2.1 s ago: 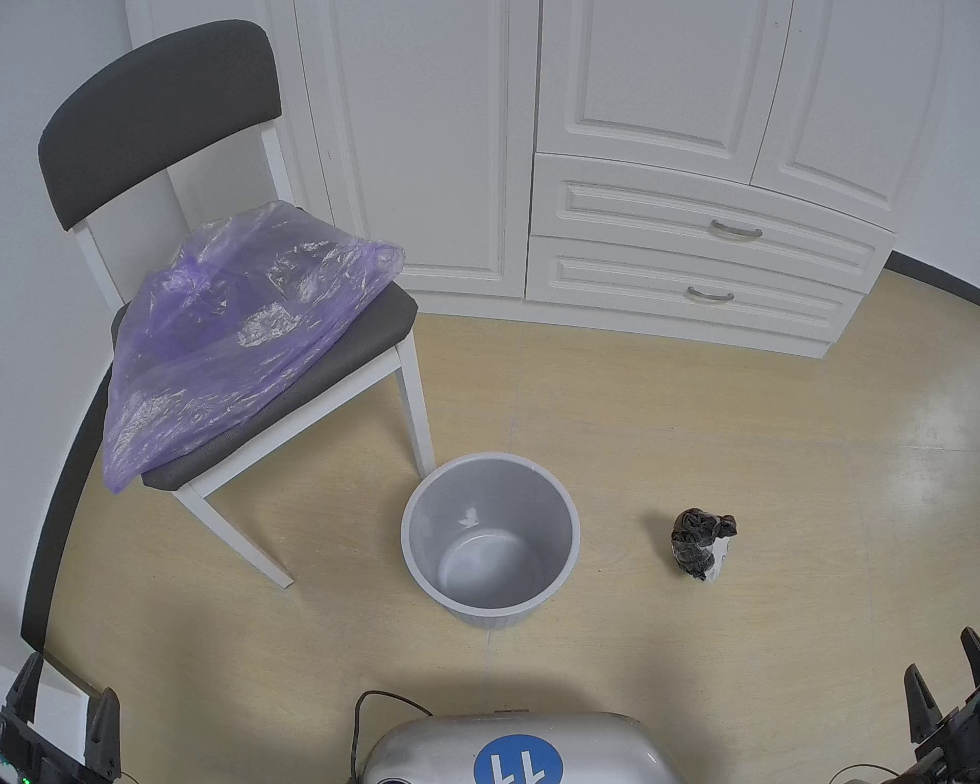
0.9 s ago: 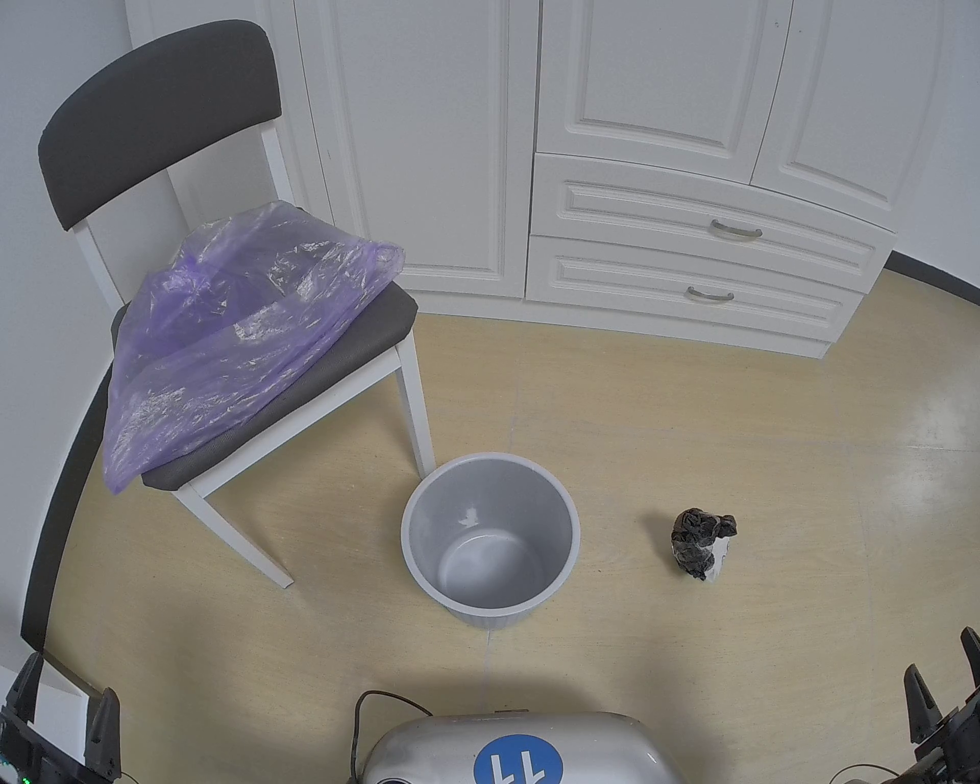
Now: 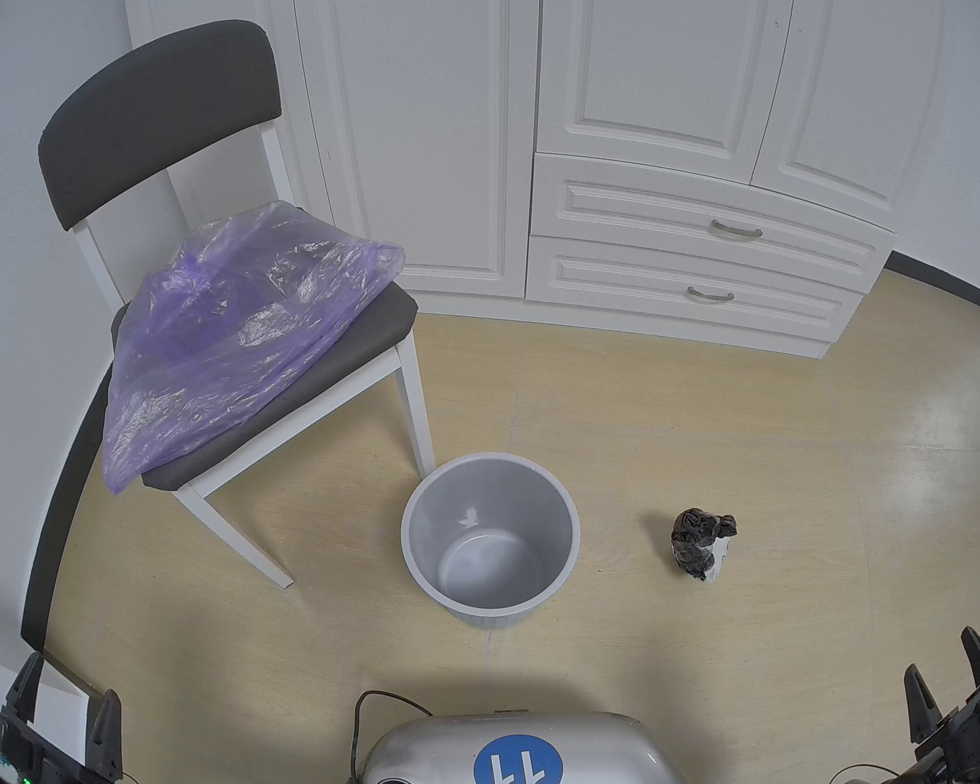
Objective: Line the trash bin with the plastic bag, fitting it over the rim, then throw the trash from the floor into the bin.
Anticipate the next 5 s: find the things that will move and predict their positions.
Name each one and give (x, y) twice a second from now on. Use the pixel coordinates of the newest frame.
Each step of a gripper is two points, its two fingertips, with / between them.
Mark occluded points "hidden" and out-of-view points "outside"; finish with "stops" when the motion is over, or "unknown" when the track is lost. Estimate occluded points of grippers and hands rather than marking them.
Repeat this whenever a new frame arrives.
robot's left gripper: (41, 656)/(111, 691) (42, 655)/(114, 693) (39, 653)/(109, 689) outside/(51, 631) (13, 510)/(88, 545) (50, 463)/(117, 500) (77, 466)/(140, 496) (76, 449)/(137, 469) (63, 435)/(122, 444) (53, 414)/(107, 414) (65, 416)/(114, 405)
robot's right gripper: (912, 668)/(964, 632) (909, 671)/(965, 630) (930, 654)/outside (952, 585)/outside (929, 415)/(978, 412) (864, 406)/(920, 411) (840, 392)/(898, 408) (833, 389)/(891, 406) (832, 390)/(890, 407) (830, 395)/(889, 410) (825, 401)/(884, 415)

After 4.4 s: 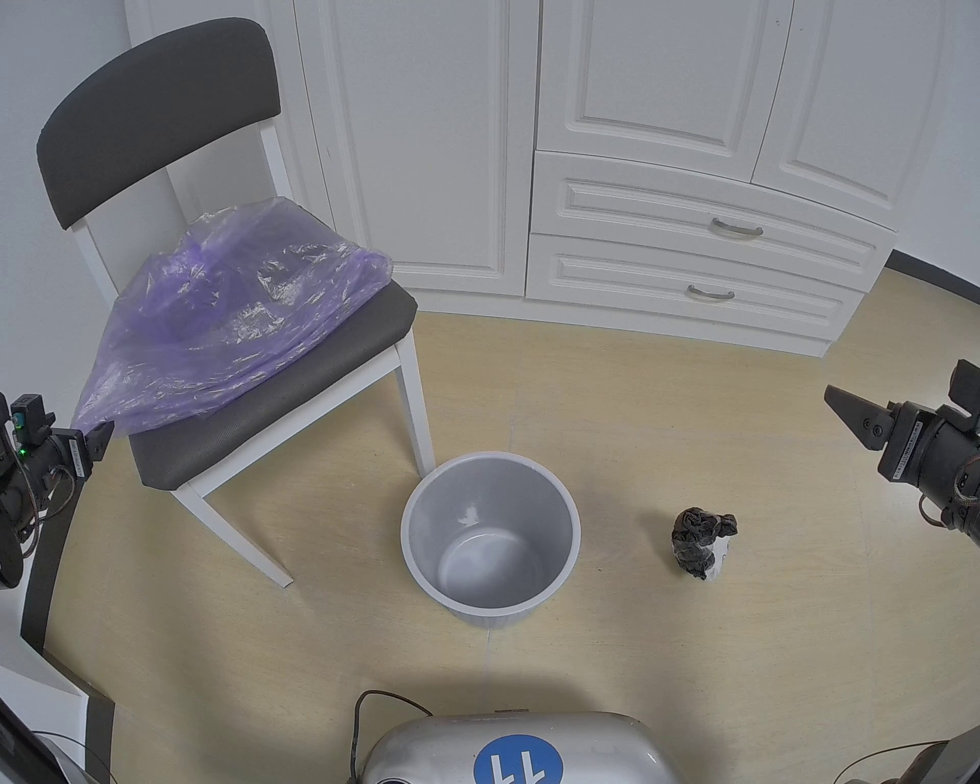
purple plastic bag: (230, 314) (230, 315) (230, 315) (228, 317) (225, 317) (225, 318) (224, 319) (235, 315) (264, 301) (293, 288) (304, 295)
robot's left gripper: (52, 418)/(107, 421) (59, 411)/(109, 403) (62, 417)/(109, 404) (61, 431)/(109, 426) (50, 410)/(97, 413) (66, 414)/(111, 424) (77, 419)/(104, 424) (91, 417)/(93, 417) (185, 339)/(188, 341) (211, 314)/(215, 314) (196, 324)/(201, 325)
robot's right gripper: (831, 393)/(889, 408) (826, 399)/(885, 413) (823, 404)/(882, 417) (827, 399)/(885, 412) (829, 395)/(887, 409) (830, 394)/(888, 407) (829, 395)/(886, 407) (791, 401)/(860, 391) (773, 420)/(858, 374) (774, 400)/(861, 358) (748, 424)/(843, 376)

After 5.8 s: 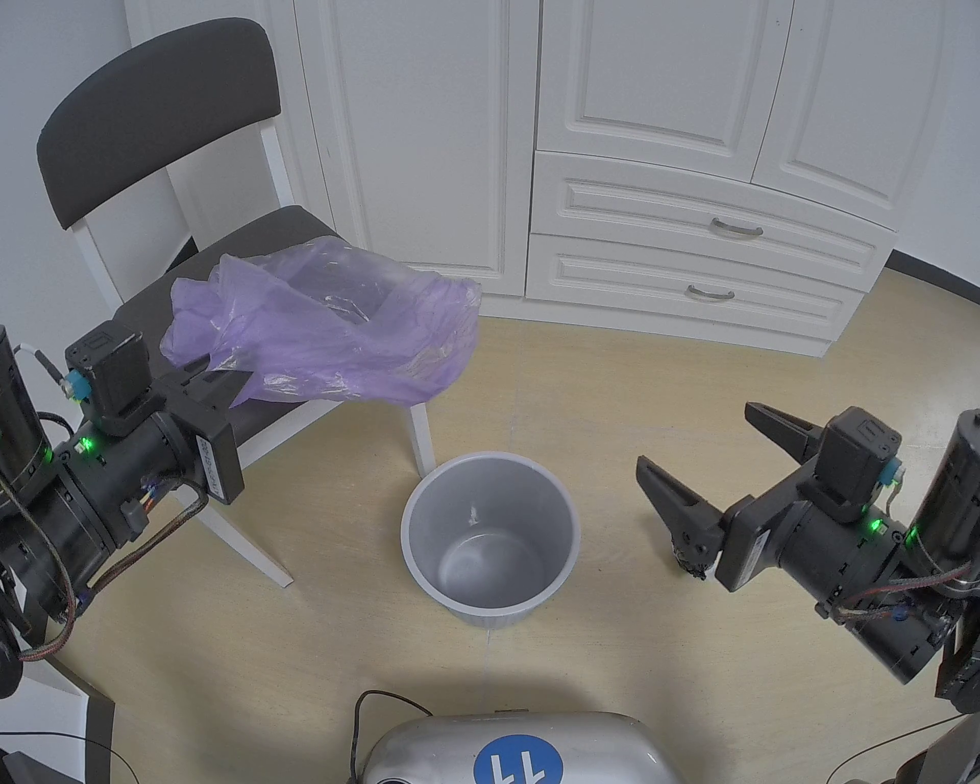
purple plastic bag: (328, 325) (329, 340) (329, 356) (323, 373) (326, 384) (330, 406) (318, 439) (302, 473) (285, 478) (264, 443) (250, 438)
robot's left gripper: (248, 347)/(254, 349) (233, 343)/(239, 345) (230, 353)/(236, 356) (237, 359)/(243, 363) (241, 373)/(247, 377) (242, 387)/(248, 393) (237, 392)/(243, 398) (236, 374)/(241, 380) (217, 323)/(222, 328) (170, 273)/(175, 276) (138, 254)/(142, 257)
robot's right gripper: (645, 463)/(748, 411) (602, 417)/(703, 400) (502, 415)/(601, 418) (415, 542)/(514, 524) (490, 582)/(585, 536) (516, 511)/(612, 482) (457, 568)/(548, 539) (415, 587)/(507, 565) (363, 592)/(454, 582) (351, 607)/(433, 596) (355, 630)/(434, 618)

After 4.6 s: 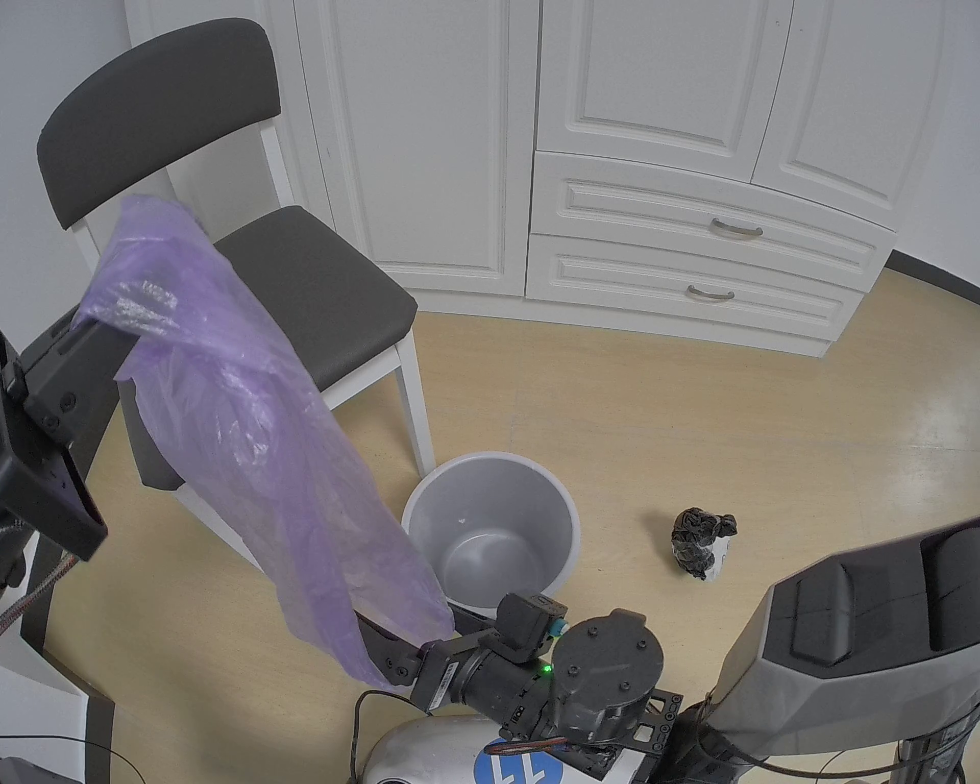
purple plastic bag: (260, 436) (246, 438) (228, 438) (219, 436) (214, 439) (240, 429) (314, 418) (449, 458) (557, 496) (548, 514) (538, 531)
robot's left gripper: (160, 265)/(165, 268) (132, 251)/(136, 254) (109, 237)/(113, 240) (102, 236)/(106, 238) (104, 238)/(107, 240) (110, 248)/(114, 250) (150, 307)/(155, 311) (215, 391)/(220, 397) (281, 469)/(287, 475) (289, 498)/(295, 503) (320, 527)/(324, 531)
robot's right gripper: (351, 615)/(432, 604) (357, 631)/(435, 619) (361, 634)/(438, 622) (354, 628)/(430, 619) (347, 633)/(410, 627) (380, 612)/(383, 612) (480, 525)/(484, 523) (655, 488)/(659, 485) (788, 447)/(792, 443) (788, 486)/(793, 482) (755, 537)/(759, 533)

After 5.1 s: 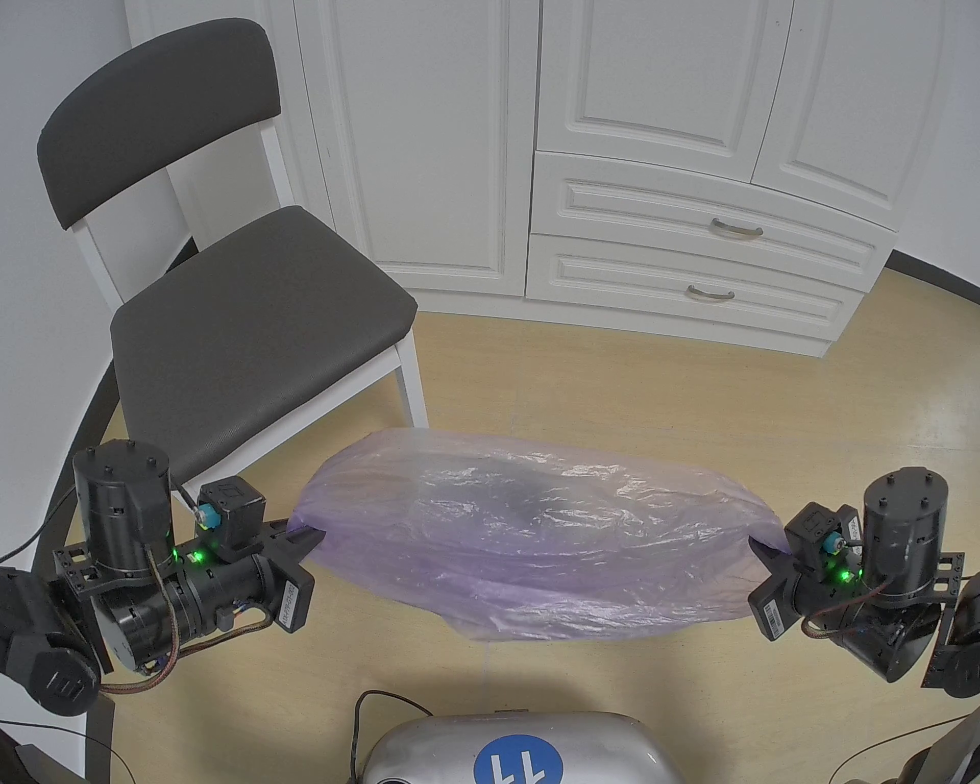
purple plastic bag: (536, 534) (532, 547) (528, 559) (524, 571) (524, 562) (525, 553) (528, 546) (545, 552) (561, 558) (561, 557) (536, 545)
robot's left gripper: (317, 522)/(322, 525) (312, 530)/(317, 533) (298, 526)/(302, 529) (282, 515)/(286, 518) (270, 511)/(274, 514) (260, 498)/(264, 501) (279, 477)/(284, 480) (328, 504)/(332, 507) (373, 503)/(378, 508) (423, 501)/(429, 506) (463, 491)/(469, 496)
robot's right gripper: (755, 539)/(759, 535) (755, 552)/(758, 549) (762, 555)/(766, 551) (772, 556)/(776, 552) (782, 554)/(785, 551) (784, 550)/(788, 546) (778, 521)/(782, 517) (760, 527)/(764, 524) (735, 525)/(740, 521) (683, 507)/(688, 503) (588, 537)/(593, 533)

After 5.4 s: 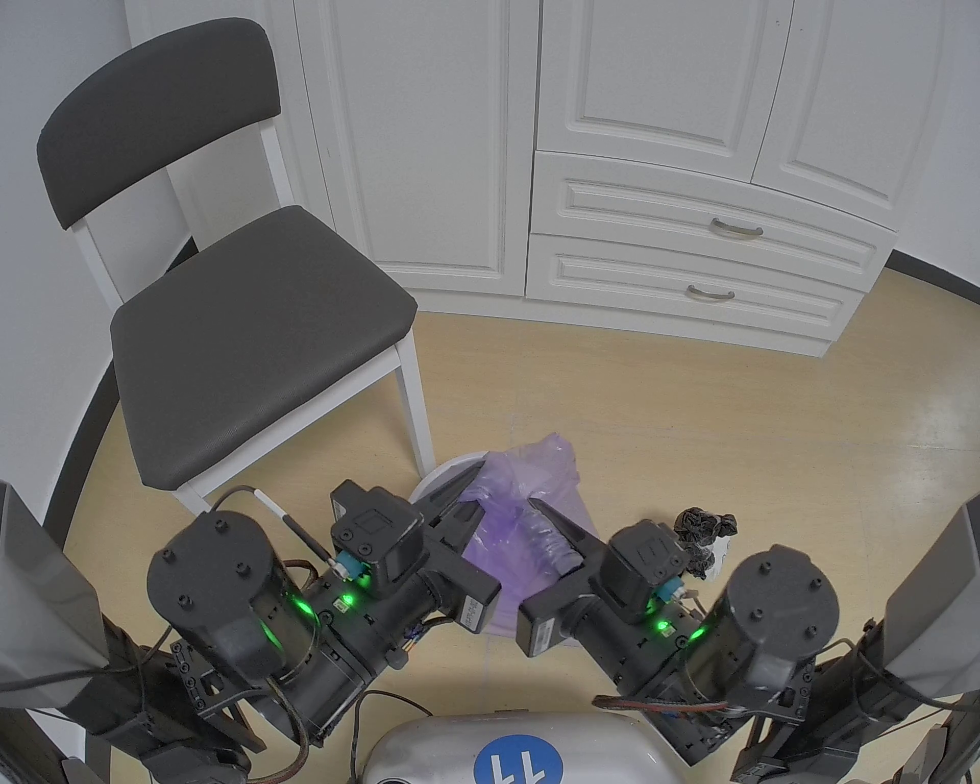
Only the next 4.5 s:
purple plastic bag: (516, 536) (498, 530) (498, 525) (497, 532) (495, 534) (490, 538) (492, 533) (491, 527) stops
robot's left gripper: (485, 468)/(492, 472) (478, 468)/(484, 471) (442, 455)/(448, 458) (452, 473)/(457, 476) (452, 469)/(457, 471) (454, 481)/(459, 483) (455, 475)/(460, 476) (434, 467)/(438, 468) (367, 477)/(371, 477) (328, 496)/(332, 497)
robot's right gripper: (523, 509)/(529, 506) (512, 497)/(517, 495) (521, 481)/(526, 480) (515, 488)/(520, 487) (506, 486)/(511, 486) (498, 491)/(502, 491) (519, 472)/(523, 473) (541, 461)/(544, 461) (604, 455)/(608, 455) (658, 477)/(661, 476)

